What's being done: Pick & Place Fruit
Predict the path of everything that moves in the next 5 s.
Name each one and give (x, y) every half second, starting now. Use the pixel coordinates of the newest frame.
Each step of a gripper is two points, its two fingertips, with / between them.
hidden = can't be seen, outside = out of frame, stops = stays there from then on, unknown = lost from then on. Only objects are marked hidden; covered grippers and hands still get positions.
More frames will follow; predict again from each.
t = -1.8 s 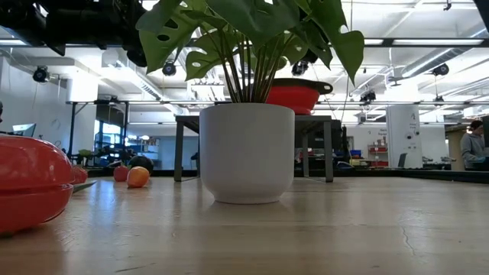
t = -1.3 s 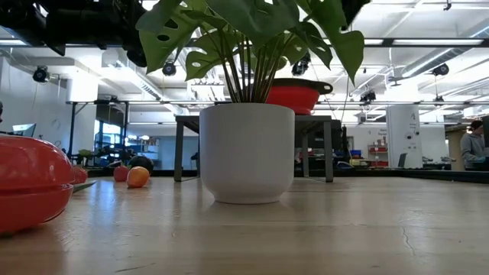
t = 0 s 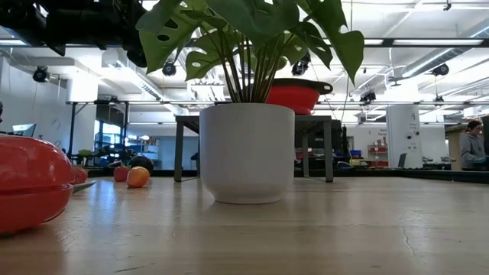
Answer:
small peach-colored fruit: hidden hidden hidden hidden hidden hidden hidden (455, 69) (351, 47) hidden hidden
robot's right gripper: outside outside outside outside outside outside outside (454, 83)/(455, 80) (345, 53)/(350, 56) (305, 59)/(310, 61) (287, 60)/(293, 64)

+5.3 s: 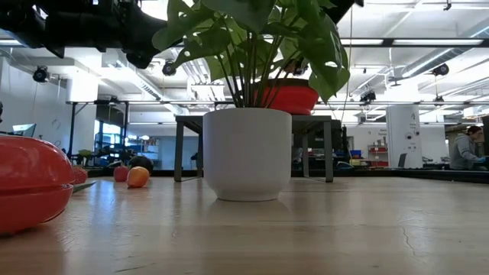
robot's left gripper: (184, 21)/(182, 10) (184, 26)/(181, 14) (184, 25)/(181, 13) (184, 25)/(181, 13) (185, 21)/(182, 9) (181, 24)/(178, 11) (143, 39)/(142, 28) (91, 82)/(94, 77) (77, 102)/(74, 102) (77, 114)/(67, 117) (72, 119)/(80, 120)
robot's right gripper: (283, 67)/(287, 70) (275, 97)/(279, 99) (277, 94)/(284, 97) (283, 78)/(291, 83) (294, 38)/(297, 44) (334, 36)/(333, 40) (379, 38)/(378, 39) (388, 54)/(388, 54) (386, 55)/(386, 55) (388, 58)/(388, 58) (391, 65)/(391, 65)

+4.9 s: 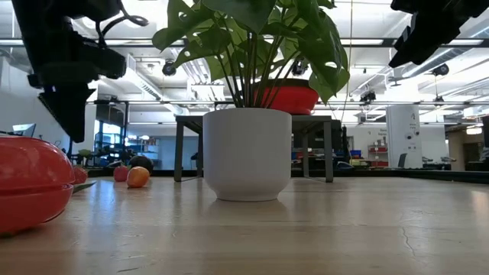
red strawberry: (76, 175) (76, 175) (76, 175) (76, 175) (79, 175) (81, 176) (79, 176) (79, 176) (79, 176) (87, 166) (97, 155)
robot's left gripper: (76, 118)/(80, 120) (69, 122)/(81, 122) (60, 140)/(76, 143) (64, 149)/(80, 151) (64, 161)/(75, 162) (89, 152)/(90, 152) (77, 118)/(76, 118) (79, 122)/(76, 122) (83, 140)/(62, 140) (78, 156)/(58, 157) (70, 158)/(69, 158)
robot's right gripper: (391, 66)/(391, 66) (390, 64)/(390, 64) (392, 74)/(392, 74) (394, 77)/(394, 77) stops

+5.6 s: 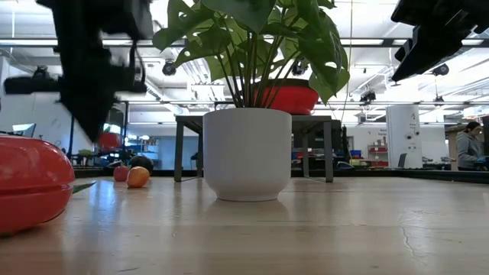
robot's left gripper: (95, 124)/(95, 124) (171, 50)/(171, 51) (201, 37)/(201, 37) outside outside outside outside outside outside (258, 6)/(269, 6) (215, 26)/(226, 23)
robot's right gripper: (394, 79)/(394, 79) (381, 66)/(381, 66) (355, 36)/(355, 36) (323, 6)/(321, 10) outside outside outside outside outside outside (283, 28)/(287, 32)

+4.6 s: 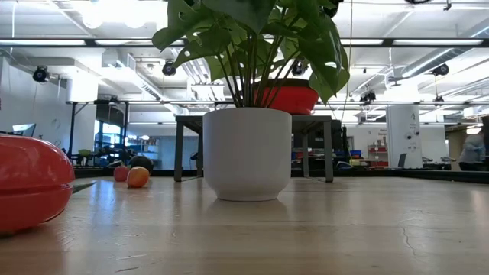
robot's left gripper: (244, 14)/(256, 14) (211, 29)/(222, 25) (198, 35)/(208, 31) (195, 36)/(205, 32) (195, 36)/(205, 31) (195, 36)/(205, 32) (194, 40)/(203, 38) (169, 58)/(170, 57) (128, 52)/(107, 41) (89, 101)/(48, 96) (70, 130)/(25, 130)
robot's right gripper: outside (284, 37)/(288, 41) (278, 84)/(283, 86) (279, 94)/(284, 96) (279, 94)/(286, 96) (280, 67)/(288, 72) (299, 35)/(303, 42) (324, 32)/(326, 39) (328, 43)/(331, 49) stops

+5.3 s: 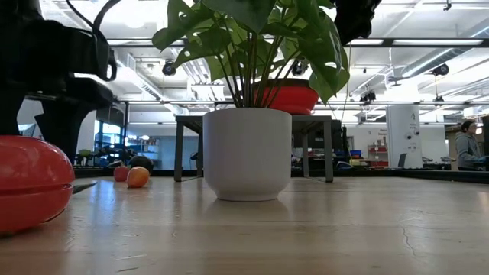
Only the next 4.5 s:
knife with orange handle: (61, 189) (62, 189) (63, 189) (84, 133) hidden hidden hidden hidden hidden hidden
robot's left gripper: (68, 144)/(20, 147) (70, 151)/(28, 157) (68, 150)/(30, 156) (91, 112)/(65, 115) (156, 21)/(156, 24) outside outside outside outside outside
robot's right gripper: (328, 44)/(331, 50) (328, 46)/(330, 51) (328, 47)/(330, 51) (328, 46)/(330, 51) (317, 51)/(318, 56) (283, 24)/(283, 28) (268, 2)/(266, 9) outside/(244, 5) outside/(245, 1) outside

